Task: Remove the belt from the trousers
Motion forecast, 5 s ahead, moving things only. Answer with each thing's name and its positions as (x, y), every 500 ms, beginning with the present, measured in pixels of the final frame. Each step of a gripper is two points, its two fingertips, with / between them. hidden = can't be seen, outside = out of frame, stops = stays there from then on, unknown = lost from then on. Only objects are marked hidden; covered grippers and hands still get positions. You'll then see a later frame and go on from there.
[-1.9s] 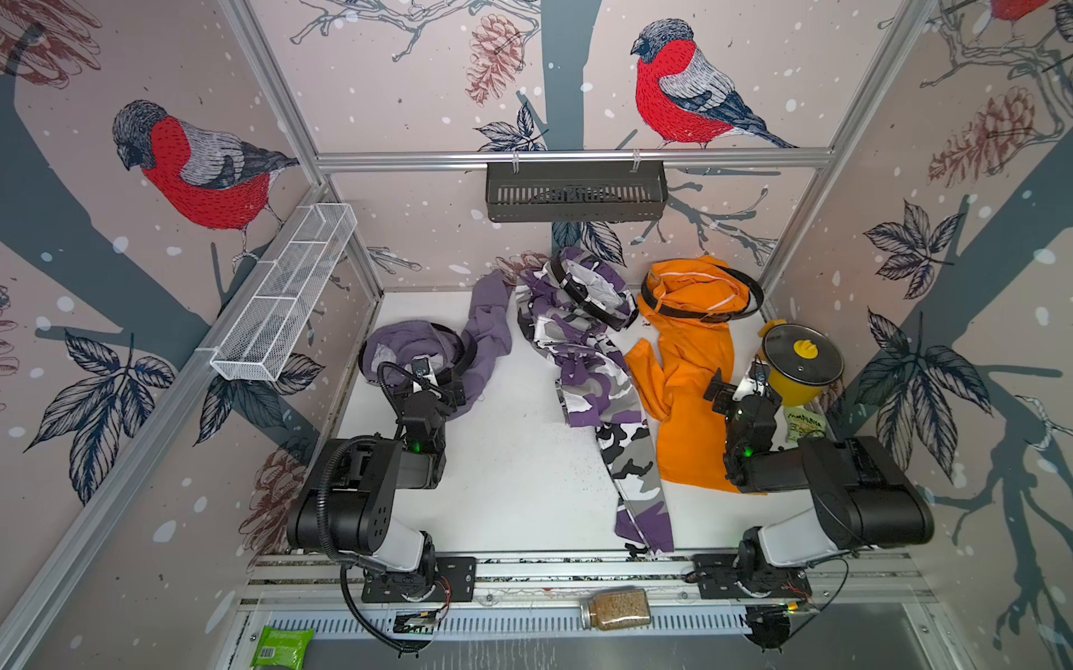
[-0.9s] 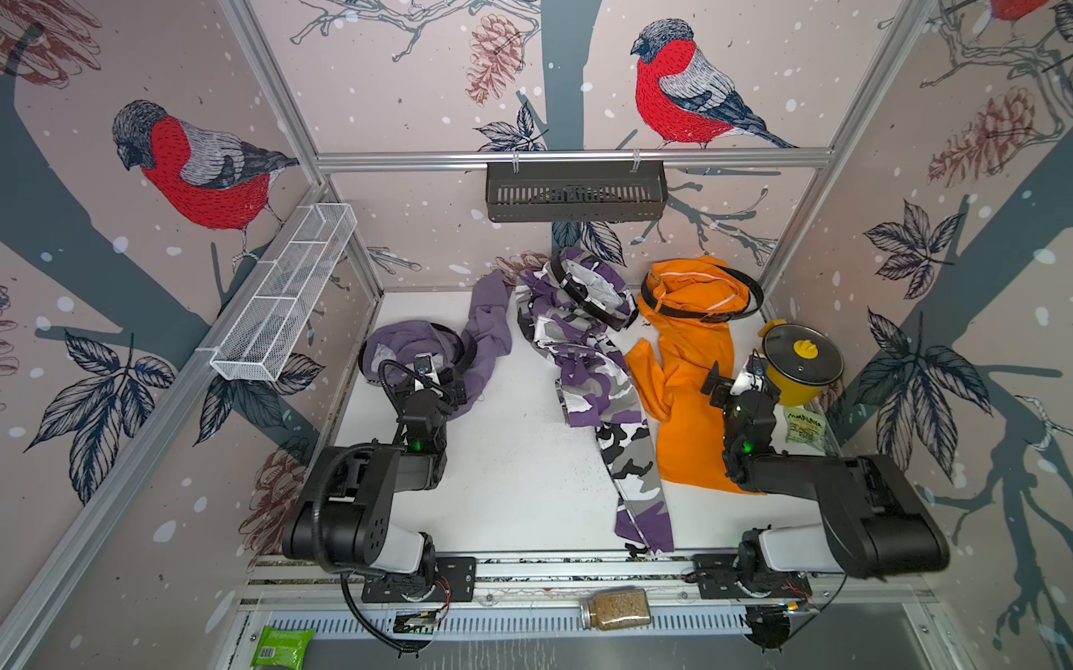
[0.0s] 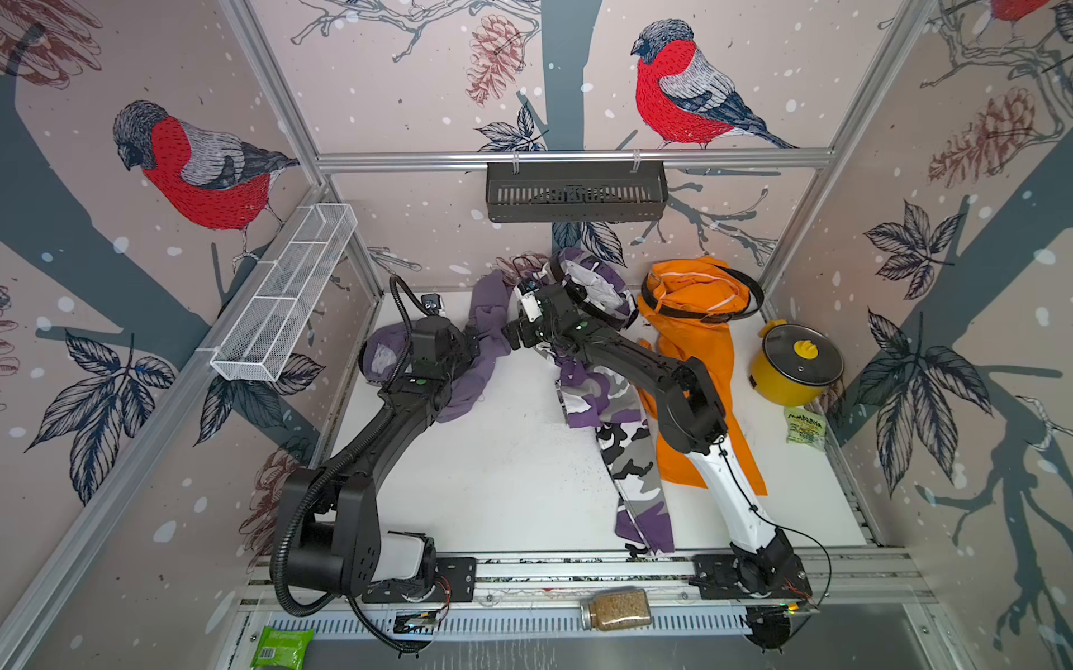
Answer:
plain purple trousers: (443, 353) (444, 354) (445, 355) (447, 355) (497, 356) (524, 358) (526, 356) (526, 355) (525, 355) (522, 355) (510, 355)
black belt: (412, 353) (412, 353) (412, 353) (417, 350) (488, 347) (529, 359) (534, 373) (536, 376) (537, 372) (538, 365) (527, 368)
left gripper: (468, 335)/(471, 352) (465, 343)/(466, 358) (462, 352)/(460, 364) (460, 344)/(456, 357) (520, 324)/(519, 338) (544, 321)/(543, 336) (519, 351)/(518, 367) (502, 364)/(502, 379) (499, 352)/(499, 366) (496, 337)/(496, 351) (492, 323)/(492, 337)
right gripper: (505, 328)/(511, 347) (526, 317)/(531, 336) (547, 306)/(550, 326) (565, 309)/(568, 329) (591, 306)/(593, 325) (587, 314)/(590, 333) (571, 345)/(578, 362) (572, 363)/(580, 379) (580, 363)/(587, 379) (586, 357)/(592, 371) (561, 378)/(571, 395)

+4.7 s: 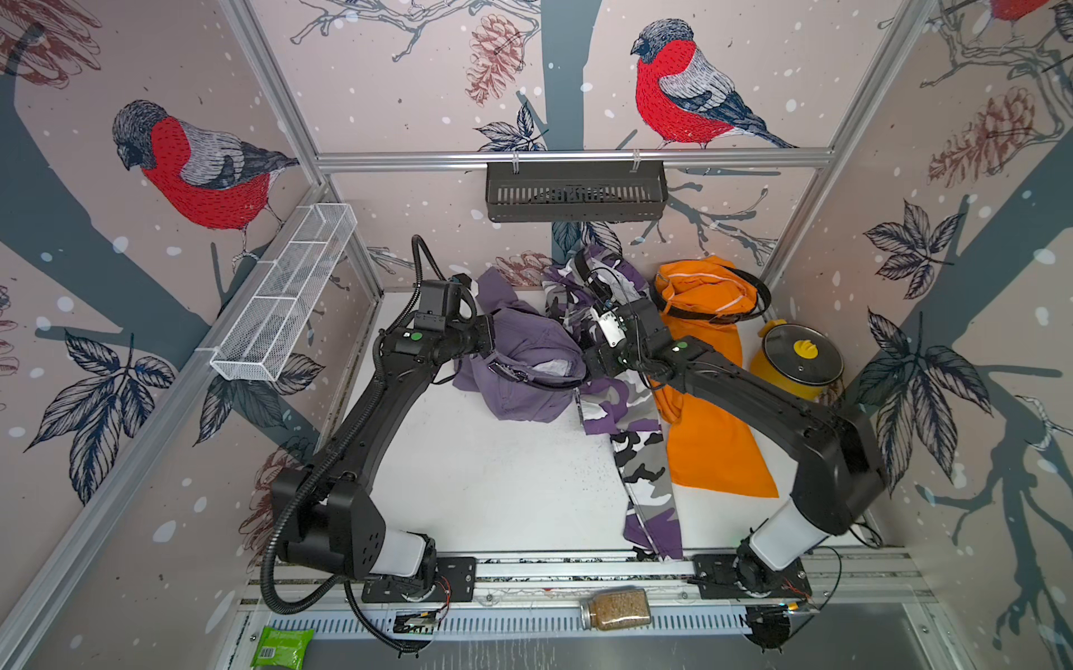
plain purple trousers: (520, 355) (503, 355) (496, 355) (505, 348) (525, 322) (525, 302) (524, 293) (454, 318) (488, 407) stops
black belt: (536, 362) (521, 372) (510, 363) (534, 338) (557, 292) (560, 278) (564, 276) (518, 301) (572, 375) (590, 374) (560, 387)
left gripper: (493, 330)/(493, 343) (491, 318)/(491, 333) (490, 315)/(490, 328) (495, 316)/(494, 334) (505, 358)/(499, 386) (537, 375)/(529, 404) (515, 342)/(517, 363) (412, 318)/(418, 328) (469, 360)/(464, 372) (485, 363)/(480, 375) (521, 372)/(520, 385)
right gripper: (587, 355)/(593, 370) (543, 394)/(557, 412) (505, 379)/(518, 395) (523, 328)/(531, 338) (543, 269)/(550, 280) (545, 248)/(550, 260) (549, 249)/(552, 260) (505, 286)/(506, 296) (560, 365)/(567, 375) (592, 360)/(597, 372) (578, 353)/(587, 367)

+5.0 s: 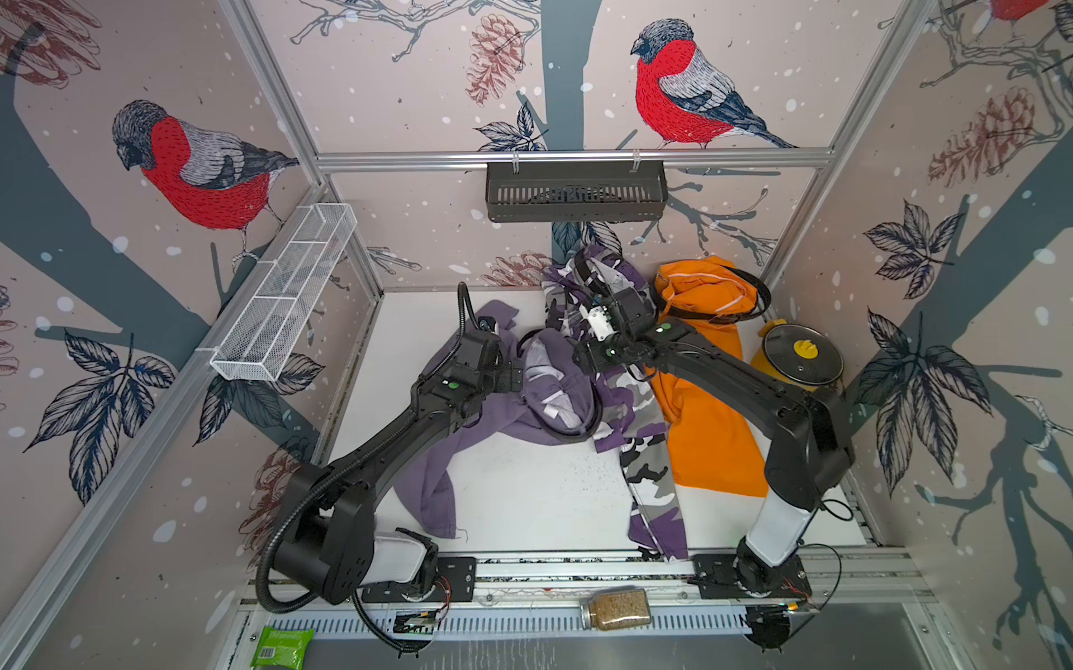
plain purple trousers: (491, 409) (486, 407) (485, 407) (485, 407) (485, 405) (484, 405) (476, 393) (464, 383) (474, 400) stops
left gripper: (521, 372)/(520, 385) (486, 383)/(482, 395) (474, 388)/(469, 400) (473, 392)/(468, 404) (482, 395)/(478, 407) (503, 397)/(502, 410) (452, 367)/(447, 377) (434, 336)/(431, 346) (469, 375)/(467, 388) (515, 392)/(514, 407) (532, 399)/(532, 415)
right gripper: (578, 353)/(587, 367) (529, 397)/(542, 412) (517, 410)/(530, 424) (528, 404)/(540, 417) (540, 402)/(552, 415) (536, 394)/(547, 407) (545, 374)/(552, 384) (548, 385)/(552, 395) (567, 402)/(572, 412) stops

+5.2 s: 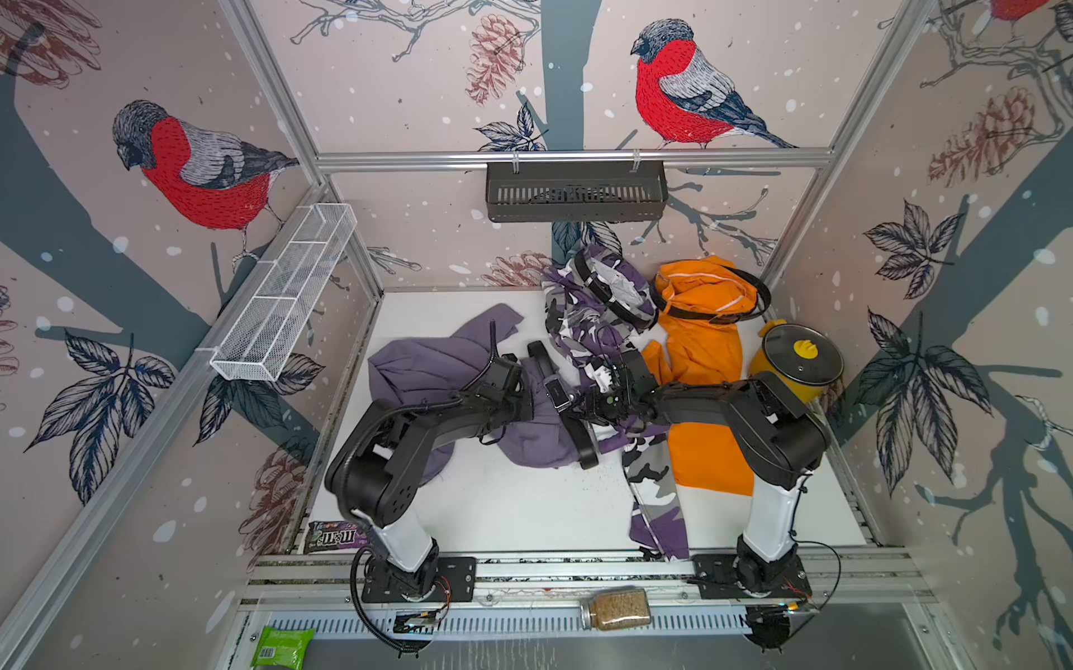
black belt: (563, 404) (560, 422) (557, 436) (557, 437) (563, 417) (576, 383) (581, 368) (574, 366) (551, 366) (557, 370) (559, 374)
left gripper: (531, 399)/(531, 415) (525, 389)/(524, 405) (521, 398)/(519, 414) (516, 407)/(514, 423) (518, 403)/(516, 419) (536, 372)/(533, 393) (547, 353)/(542, 377) (541, 356)/(534, 377) (521, 367)/(515, 387) (533, 372)/(523, 398) (542, 360)/(529, 384)
right gripper: (567, 402)/(572, 412) (560, 390)/(566, 403) (552, 402)/(558, 415) (546, 415)/(552, 427) (553, 387)/(560, 398) (571, 349)/(578, 359) (573, 339)/(580, 349) (563, 343)/(572, 353) (557, 349)/(565, 359) stops

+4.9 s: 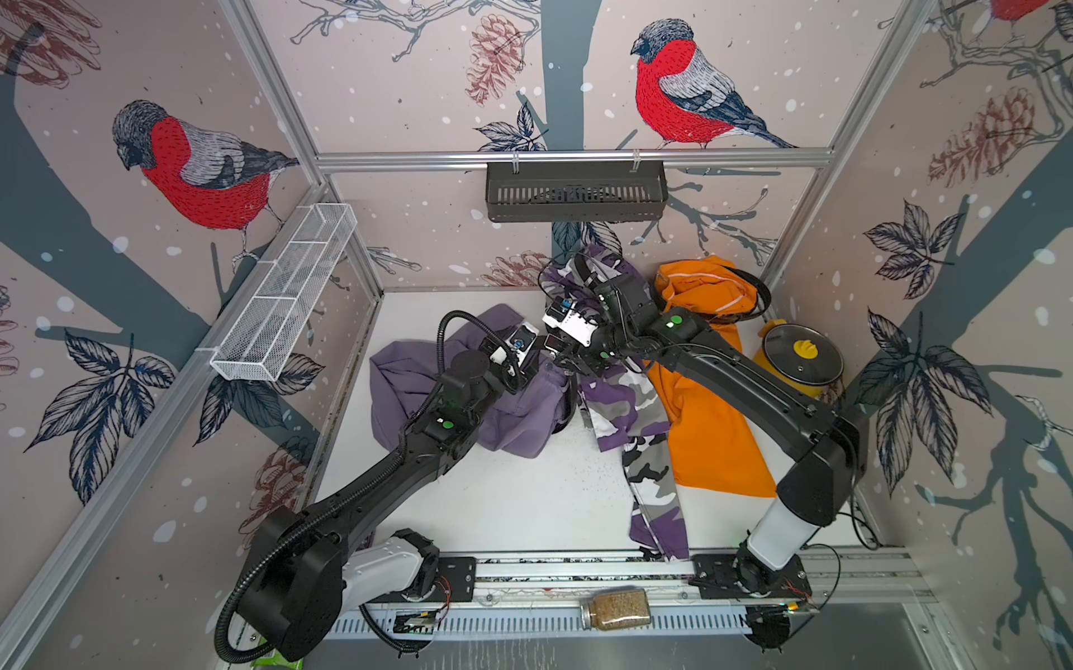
black belt: (558, 374) (560, 377) (562, 395) (563, 400) (563, 396) (560, 393) (557, 390) (554, 384) (548, 370) (543, 356) (548, 355)
left gripper: (542, 360)/(528, 384) (545, 362)/(531, 385) (542, 383)/(530, 405) (542, 386)/(530, 410) (538, 383)/(527, 406) (532, 380)/(521, 404) (525, 377)/(516, 401) (519, 374)/(511, 396) (513, 365)/(506, 383) (507, 357)/(502, 369) (518, 347)/(513, 359)
right gripper: (555, 355)/(563, 365) (555, 357)/(563, 367) (552, 379)/(560, 389) (550, 395)/(560, 405) (542, 378)/(552, 388) (546, 376)/(555, 387) (549, 374)/(558, 385) (552, 370)/(560, 382) (553, 362)/(562, 373) (555, 353)/(563, 364) (558, 354)/(566, 364)

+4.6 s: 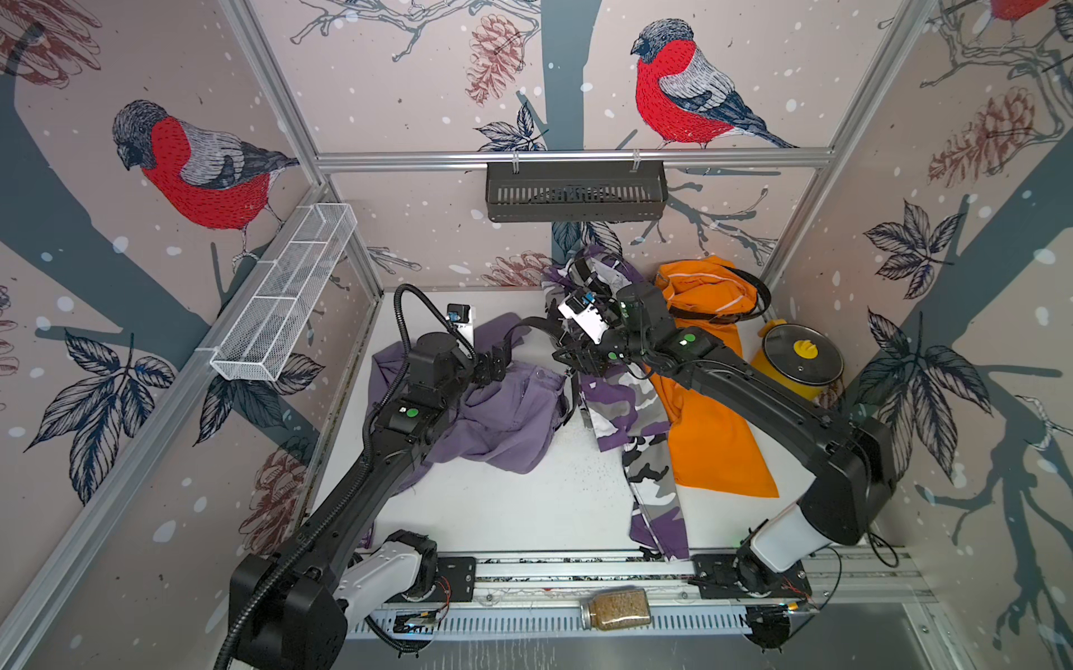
black belt: (542, 353) (549, 356) (557, 358) (535, 348) (514, 337) (542, 348) (577, 360) (584, 362) (592, 363) (573, 375) (523, 374)
left gripper: (506, 355)/(501, 367) (521, 345)/(516, 357) (536, 335)/(531, 347) (507, 327)/(505, 340) (477, 320)/(478, 333) (505, 331)/(505, 344) (543, 346)/(540, 360) (565, 359)/(560, 373) (587, 372)/(580, 387) (550, 362)/(547, 374) (500, 337)/(500, 350)
right gripper: (555, 352)/(563, 362) (558, 354)/(567, 364) (562, 357)/(570, 367) (567, 360)/(575, 370) (572, 363)/(581, 373) (579, 356)/(588, 367) (584, 347)/(593, 359) (580, 343)/(588, 355) (575, 338)/(583, 350) (595, 338)/(602, 352) (563, 422)/(570, 432)

